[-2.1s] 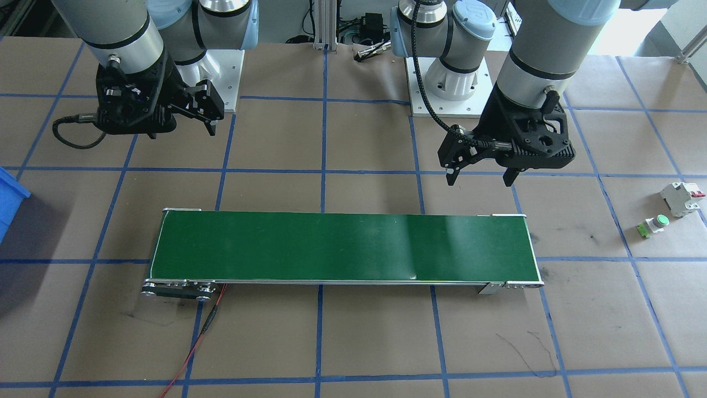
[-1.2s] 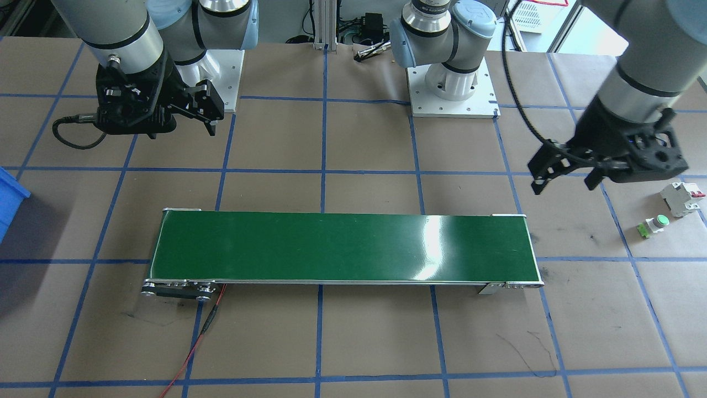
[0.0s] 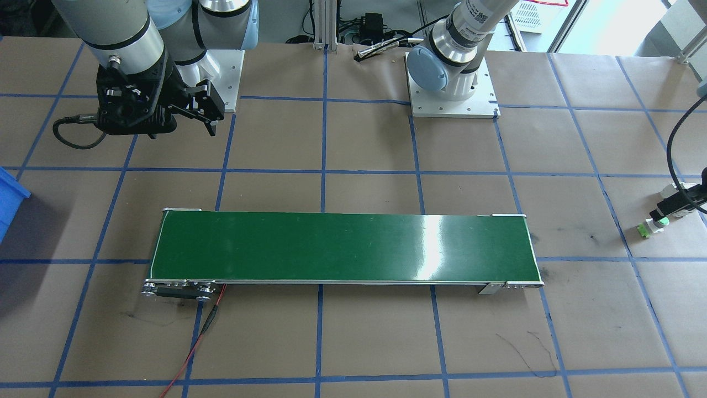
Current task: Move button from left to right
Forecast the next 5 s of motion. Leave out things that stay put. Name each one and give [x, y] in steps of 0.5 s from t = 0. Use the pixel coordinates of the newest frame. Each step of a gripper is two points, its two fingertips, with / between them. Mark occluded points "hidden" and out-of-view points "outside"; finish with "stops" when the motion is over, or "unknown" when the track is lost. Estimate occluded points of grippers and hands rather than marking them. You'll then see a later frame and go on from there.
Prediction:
green push button: [653, 227] [653, 227] [653, 227] [653, 227] [653, 227] [644, 228] [634, 230] [617, 231] [545, 235] [521, 236] [505, 238]
right gripper: [654, 218]/[696, 216] [648, 222]/[688, 219] [643, 226]/[680, 223] [638, 229]/[672, 226] [638, 231]/[666, 226] [629, 231]/[657, 227] [619, 231]/[647, 227] [603, 231]/[632, 228] [533, 235]/[559, 234] [508, 226]/[541, 227] [490, 215]/[532, 218]

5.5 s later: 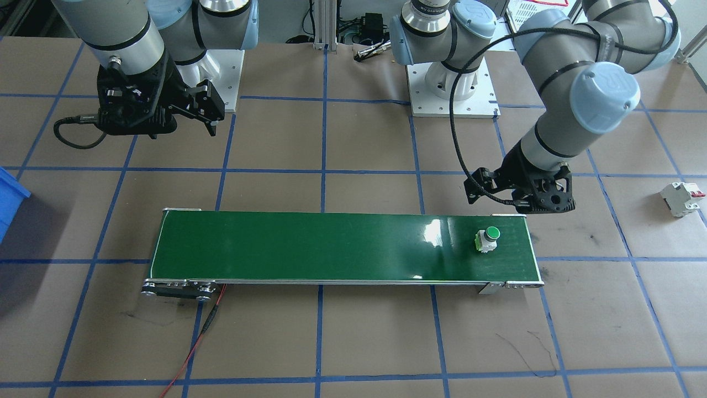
green push button: [487, 239] [462, 239] [437, 239] [413, 239] [390, 238] [367, 238] [344, 238] [320, 238] [296, 238] [270, 237] [245, 237]
left gripper: [212, 135]/[152, 138] [216, 167]/[157, 171] [220, 200]/[164, 204] [225, 233]/[173, 237] [228, 240]/[178, 244] [229, 241]/[182, 244] [230, 241]/[184, 244] [230, 240]/[184, 244] [231, 239]/[186, 243] [240, 232]/[195, 237] [237, 232]/[198, 236]
right gripper: [471, 202]/[521, 208] [463, 181]/[515, 184] [460, 172]/[512, 173] [461, 174]/[512, 175] [462, 173]/[513, 174] [463, 170]/[514, 172] [464, 169]/[516, 172] stops

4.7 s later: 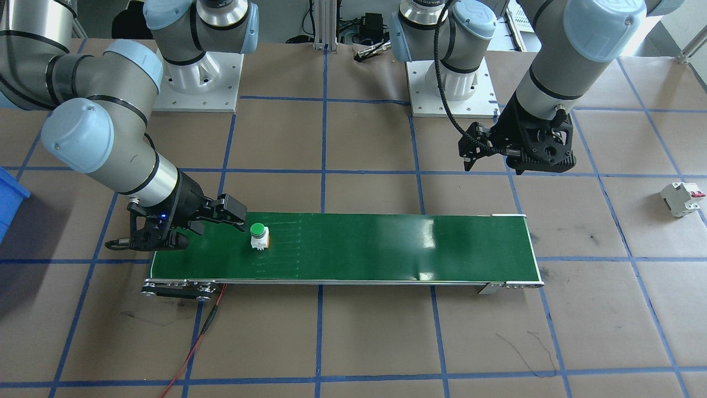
green push button: [260, 237] [236, 237] [213, 237] [144, 244] [66, 252] hidden hidden hidden hidden hidden hidden
left gripper: [243, 230]/[199, 234] [234, 233]/[197, 237] [225, 237]/[195, 239] [159, 245]/[130, 246] [82, 253]/[52, 253] outside outside outside outside outside outside

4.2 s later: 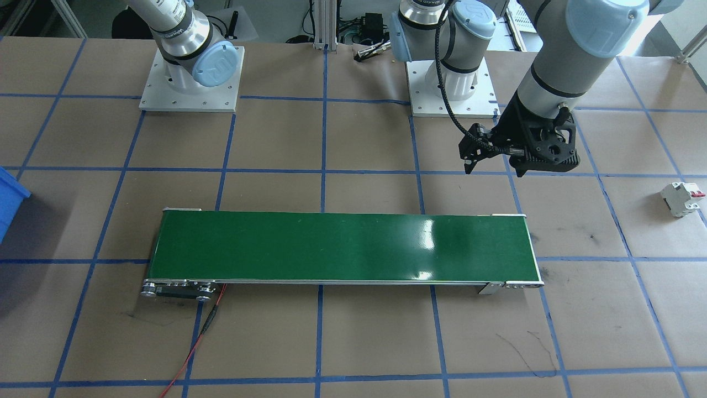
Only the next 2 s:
left gripper: outside outside [56, 128]/[0, 134] [86, 130]/[27, 136] [142, 133]/[77, 139]

